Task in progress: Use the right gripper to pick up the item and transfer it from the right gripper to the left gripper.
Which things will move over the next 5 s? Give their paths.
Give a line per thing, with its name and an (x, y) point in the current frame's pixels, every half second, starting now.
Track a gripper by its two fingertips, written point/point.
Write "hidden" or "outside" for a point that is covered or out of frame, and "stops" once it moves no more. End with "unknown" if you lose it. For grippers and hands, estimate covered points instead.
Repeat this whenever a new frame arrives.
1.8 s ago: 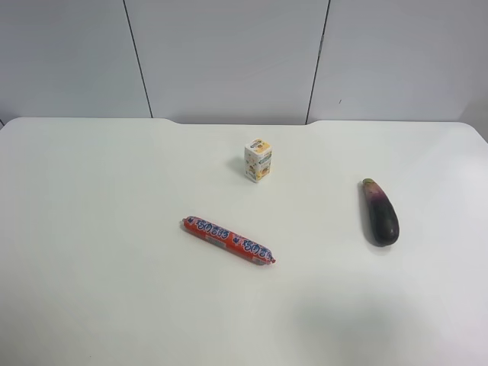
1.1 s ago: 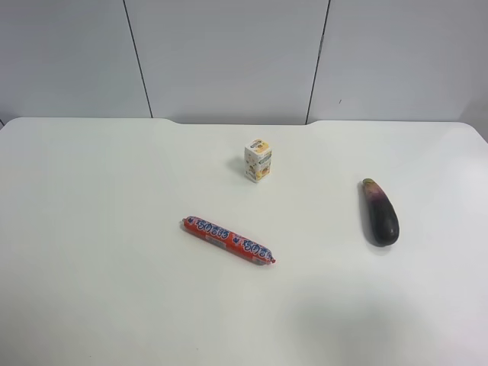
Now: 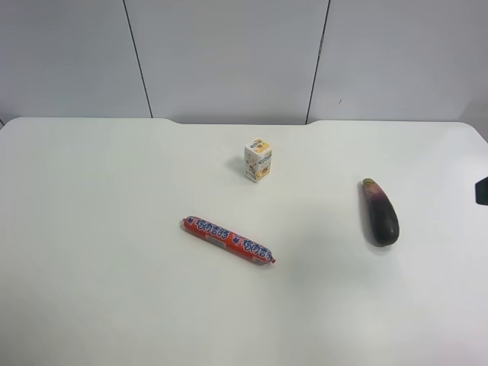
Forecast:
purple eggplant: (381, 213) (381, 213) (381, 213) (381, 213) (381, 213) (381, 213) (382, 213) (388, 206) (393, 195) (372, 196) (330, 209)
right gripper: (477, 203)/(486, 213) (419, 200)/(486, 208) (386, 214)/(456, 218) (368, 227)/(431, 229) (360, 238)/(419, 239) (363, 239)/(411, 239) (371, 239)/(404, 239) (379, 233)/(408, 233) (385, 224)/(416, 223) (370, 229)/(400, 223) (340, 246)/(363, 232)

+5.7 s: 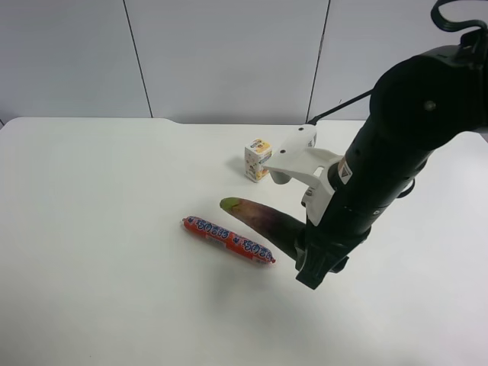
purple eggplant: (274, 227) (265, 237) (255, 249) (247, 262) (236, 270) (224, 274) (217, 275) (209, 271) (206, 263) (207, 259) (207, 258)
left gripper: outside outside outside (50, 309)/(39, 213) (102, 290)/(86, 202) (122, 299)/(111, 210) (134, 307)/(129, 218) (151, 310)/(149, 221) (180, 302)/(180, 215) (189, 290)/(191, 224) (189, 277)/(194, 237)
right gripper: (299, 268)/(314, 245) (292, 279)/(307, 253) (286, 291)/(301, 263) (282, 305)/(296, 275) (276, 314)/(289, 280) (265, 320)/(279, 284) (260, 325)/(274, 287) (251, 322)/(266, 285) (244, 314)/(259, 276) stops

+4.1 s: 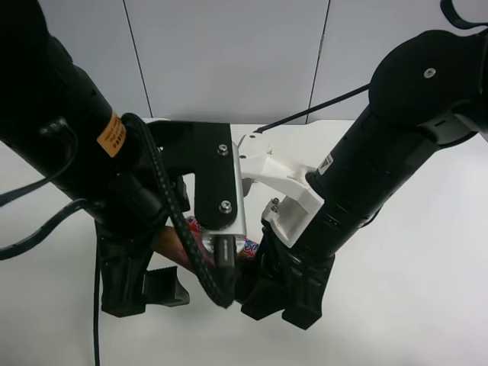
purple eggplant: (206, 261) (207, 259) (209, 258) (214, 259) (215, 259) (215, 259) (215, 259) (216, 259) (219, 257) (221, 255) (223, 254)
left gripper: (188, 300)/(188, 213) (189, 287)/(191, 227) (190, 276)/(195, 237) (194, 273)/(201, 239) (194, 273)/(201, 239) (194, 273)/(201, 239) (194, 273)/(201, 239) (195, 272)/(201, 238) (197, 271)/(203, 236) (199, 270)/(205, 234) (200, 269)/(206, 233)
right gripper: (242, 311)/(258, 274) (242, 311)/(258, 274) (243, 318)/(258, 269) (252, 339)/(266, 251) (293, 325)/(305, 237) (379, 305)/(391, 207) (464, 284)/(478, 176) outside outside outside outside

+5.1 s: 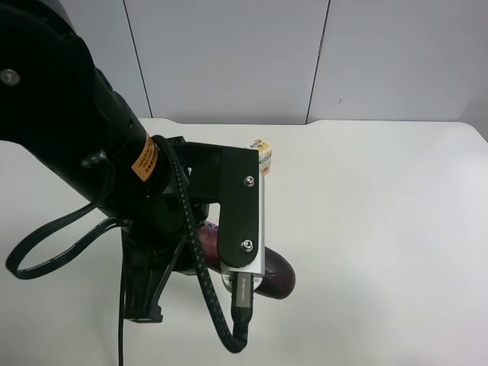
purple eggplant: (223, 254) (231, 250) (226, 200) (182, 194) (138, 189) (93, 183) (93, 199) (96, 215) (96, 220) stops
left gripper: (201, 268)/(207, 233) (206, 264)/(212, 227) (211, 221)/(206, 188) (173, 215)/(168, 186) (135, 209)/(131, 184) (98, 203)/(93, 182) (104, 213)/(97, 189) (111, 224)/(103, 197) (111, 223)/(104, 194) (93, 199)/(83, 167) (43, 186)/(31, 160)

